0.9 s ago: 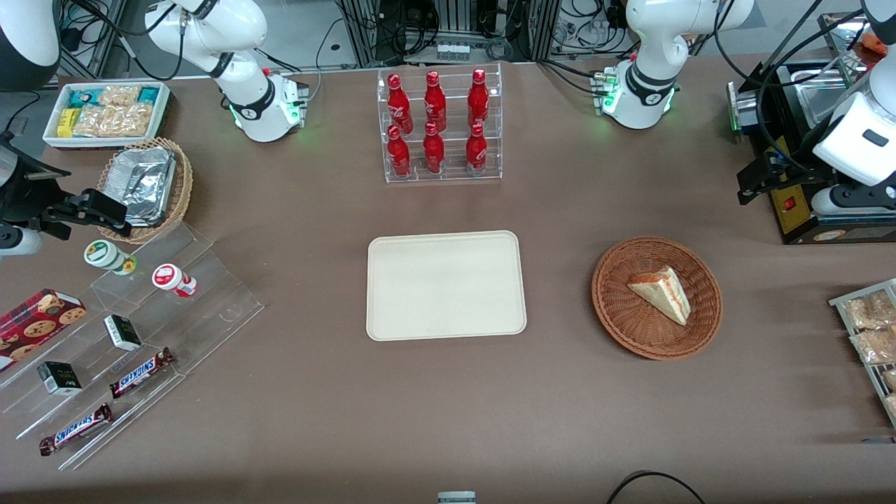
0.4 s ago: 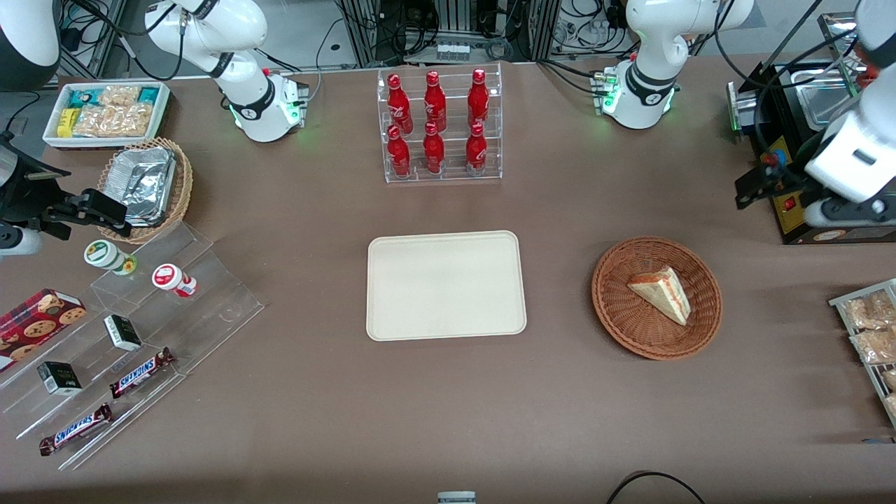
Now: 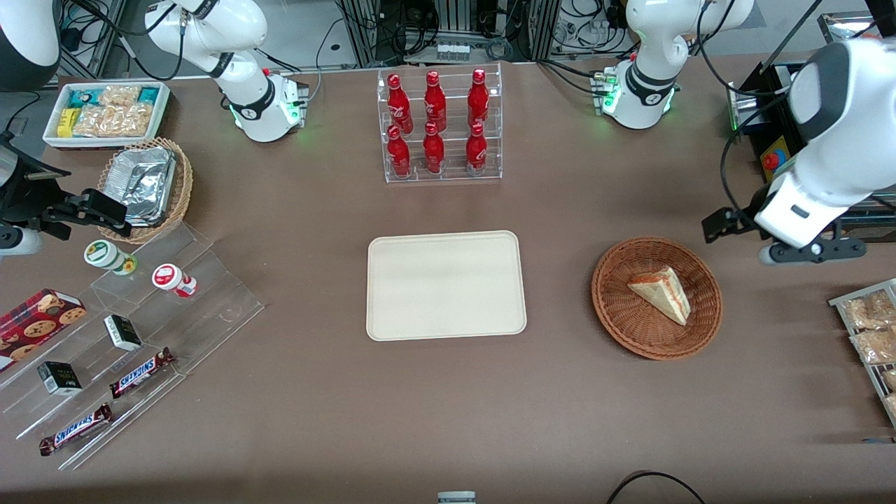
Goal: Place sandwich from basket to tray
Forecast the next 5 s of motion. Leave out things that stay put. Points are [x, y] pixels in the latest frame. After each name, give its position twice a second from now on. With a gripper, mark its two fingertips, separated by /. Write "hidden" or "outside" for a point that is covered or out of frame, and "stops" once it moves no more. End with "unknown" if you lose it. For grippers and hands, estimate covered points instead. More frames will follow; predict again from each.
triangular sandwich: [664, 293] [664, 293] [664, 293] [664, 293] [664, 293] [664, 293] [666, 297] [641, 298] [544, 293] [483, 288] [447, 283]
gripper: [709, 238]/[759, 234] [684, 269]/[720, 250] [671, 276]/[701, 252] [659, 287]/[686, 263] [651, 286]/[676, 262] [648, 292]/[672, 269] [655, 293]/[667, 282] [651, 284]/[658, 279] [526, 274]/[534, 273] [459, 265]/[467, 265] [441, 266]/[448, 266]

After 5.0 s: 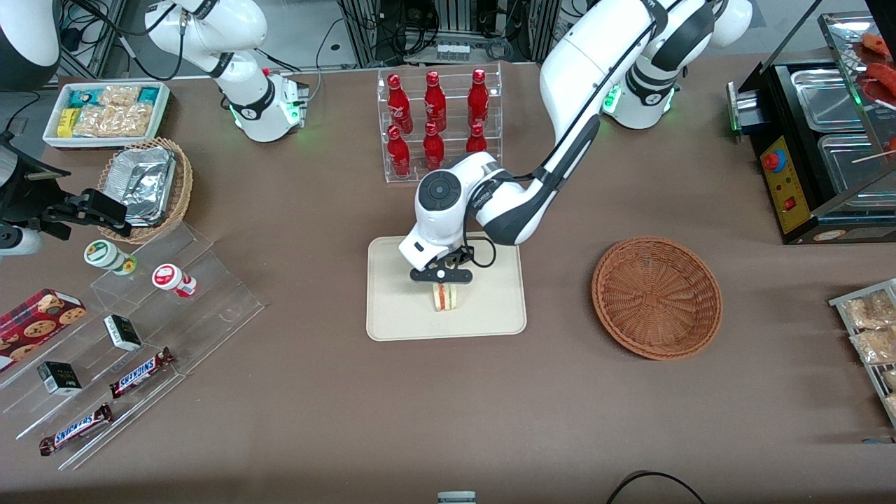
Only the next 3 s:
gripper: [442, 266]/[448, 266] [432, 267]/[458, 268] [449, 265]/[493, 262] [553, 265]/[603, 253] [667, 245]/[721, 240] [731, 214]/[788, 211] [738, 211]/[796, 207]

